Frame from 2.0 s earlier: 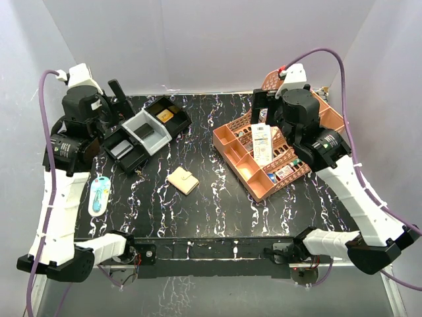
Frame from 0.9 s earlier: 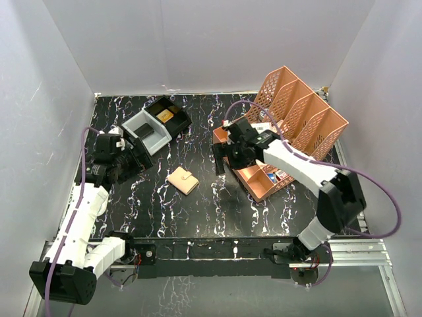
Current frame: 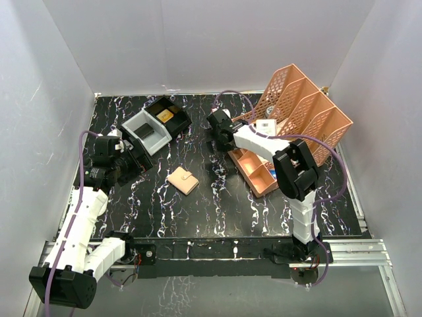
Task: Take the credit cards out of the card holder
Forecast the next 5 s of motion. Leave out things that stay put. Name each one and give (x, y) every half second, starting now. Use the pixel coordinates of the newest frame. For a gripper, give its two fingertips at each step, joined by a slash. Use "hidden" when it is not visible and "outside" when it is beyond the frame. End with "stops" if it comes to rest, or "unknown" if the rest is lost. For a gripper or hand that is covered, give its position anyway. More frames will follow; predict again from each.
orange mesh desk organizer: (290, 130) (298, 124) (298, 124) (298, 124) (298, 117) (297, 113) (297, 112) (300, 111) (310, 109) stops
robot's right gripper: (215, 152)/(235, 148) (225, 133)/(245, 131) (248, 150)/(271, 152) (258, 167)/(281, 173) (267, 156)/(287, 164) (263, 146)/(283, 155) (240, 124)/(259, 131) (239, 127)/(259, 129) (251, 121)/(270, 123) (238, 119)/(257, 122) (176, 127)/(190, 124)

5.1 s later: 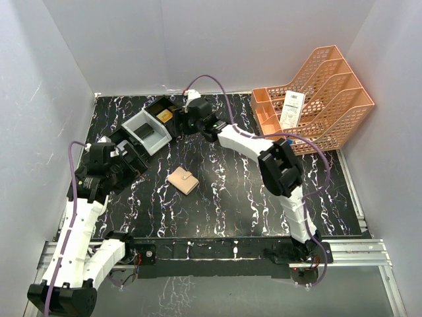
black and grey three-compartment tray: (147, 134) (147, 134) (146, 134) (154, 137) (177, 146) (200, 155) (212, 160) stops
beige card holder: (183, 180) (183, 180) (183, 180) (183, 182) (184, 187) (186, 191) (187, 195) (187, 195) (187, 195) (189, 194) (192, 196)
robot's left gripper: (132, 181)/(150, 166) (132, 183)/(150, 168) (132, 185)/(150, 169) (132, 185)/(150, 169) (136, 183)/(153, 169) (145, 185)/(161, 172) (154, 194)/(169, 181) (166, 199)/(181, 190) (171, 201)/(184, 195) (179, 199)/(185, 197) (183, 200)/(185, 199)
robot's right gripper: (172, 128)/(184, 124) (156, 123)/(167, 118) (158, 127)/(164, 124) (164, 128)/(167, 127) (193, 142)/(196, 141) (216, 157)/(220, 156) (228, 166)/(232, 166) (226, 164)/(229, 164) (219, 164)/(230, 163) (203, 175)/(212, 176) (196, 193)/(204, 194)

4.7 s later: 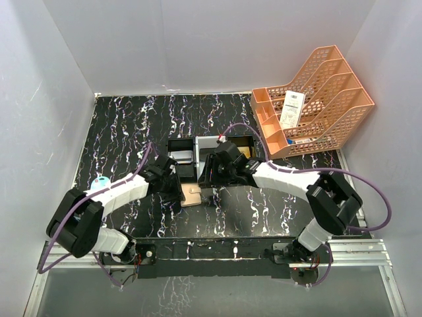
beige card holder: (191, 194) (194, 197) (195, 201) stops
robot's left gripper: (182, 199)/(185, 199) (186, 203)/(187, 203) (186, 214)/(189, 214) (170, 202)/(189, 197) (159, 195)/(179, 187) (155, 201)/(176, 193) (154, 203)/(174, 194) (152, 205)/(172, 195) (151, 205)/(171, 195) (159, 207)/(177, 198) (171, 209)/(187, 203)
robot's right gripper: (199, 182)/(207, 183) (195, 200)/(202, 200) (206, 215)/(213, 215) (204, 188)/(226, 192) (195, 198)/(211, 199) (188, 201)/(201, 200) (192, 206)/(204, 204) (190, 205)/(199, 203) (194, 201)/(202, 200) (198, 199)/(201, 199) (198, 199)/(200, 199)

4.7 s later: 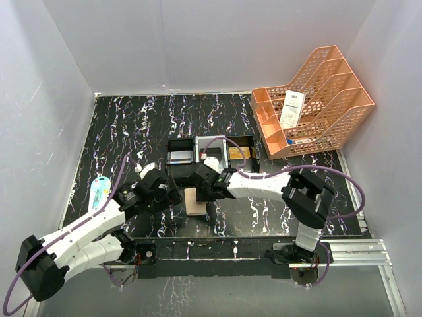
robot's left gripper: (164, 208)/(182, 200) (177, 207)/(188, 203) (185, 205)/(187, 205) (185, 205)/(187, 205) (185, 205)/(187, 205) (185, 205)/(187, 205) (185, 205)/(187, 205) (185, 205)/(187, 205) (184, 205)/(186, 205) (177, 204)/(188, 200) (164, 199)/(179, 192)
robot's right gripper: (198, 199)/(201, 199) (198, 199)/(200, 199) (199, 199)/(201, 200) (211, 199)/(214, 199) (207, 198)/(215, 198) (198, 199)/(210, 198) (205, 197)/(214, 197) (209, 197)/(211, 198) (209, 199)/(210, 199) (208, 195)/(208, 195) (197, 194)/(197, 194)

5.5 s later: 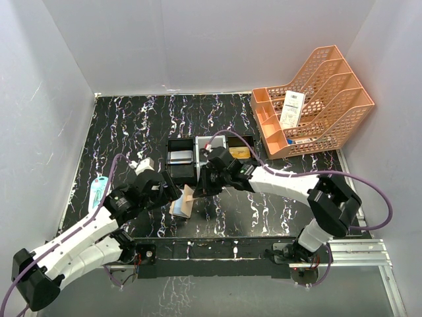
beige card holder: (183, 202) (191, 204) (193, 204) (194, 205) stops
robot's left gripper: (165, 198)/(181, 192) (172, 199)/(187, 194) (177, 205)/(189, 200) (179, 206)/(189, 203) (179, 206)/(188, 203) (178, 206)/(187, 203) (178, 207)/(187, 204) (190, 204)/(197, 202) (182, 200)/(191, 197) (165, 202)/(176, 198) (149, 206)/(164, 198)
robot's right gripper: (194, 196)/(194, 196) (213, 205)/(213, 205) (220, 204)/(220, 204) (220, 205)/(220, 205) (221, 205)/(221, 205) (221, 205)/(221, 205) (221, 205)/(221, 205) (218, 206)/(219, 206) (218, 203)/(223, 203) (206, 184)/(216, 185) (179, 204)/(194, 202)

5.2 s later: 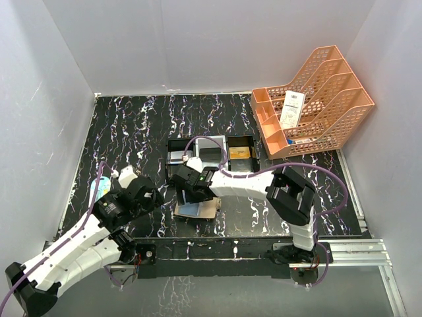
robot's left gripper: (148, 206)/(163, 198) (150, 206)/(165, 197) (164, 205)/(178, 199) (183, 206)/(195, 204) (163, 196)/(177, 190) (152, 205)/(166, 197) (152, 204)/(166, 196) (170, 206)/(183, 201) (183, 207)/(195, 205) (189, 206)/(201, 203) (194, 208)/(204, 205)
robot's right gripper: (183, 203)/(199, 200) (183, 204)/(199, 202) (191, 205)/(197, 204) (193, 204)/(198, 205) (186, 202)/(200, 201) (180, 203)/(199, 200) (187, 202)/(195, 201) (189, 202)/(193, 201) (189, 201)/(192, 201) (189, 201)/(193, 201) (187, 198)/(198, 200)

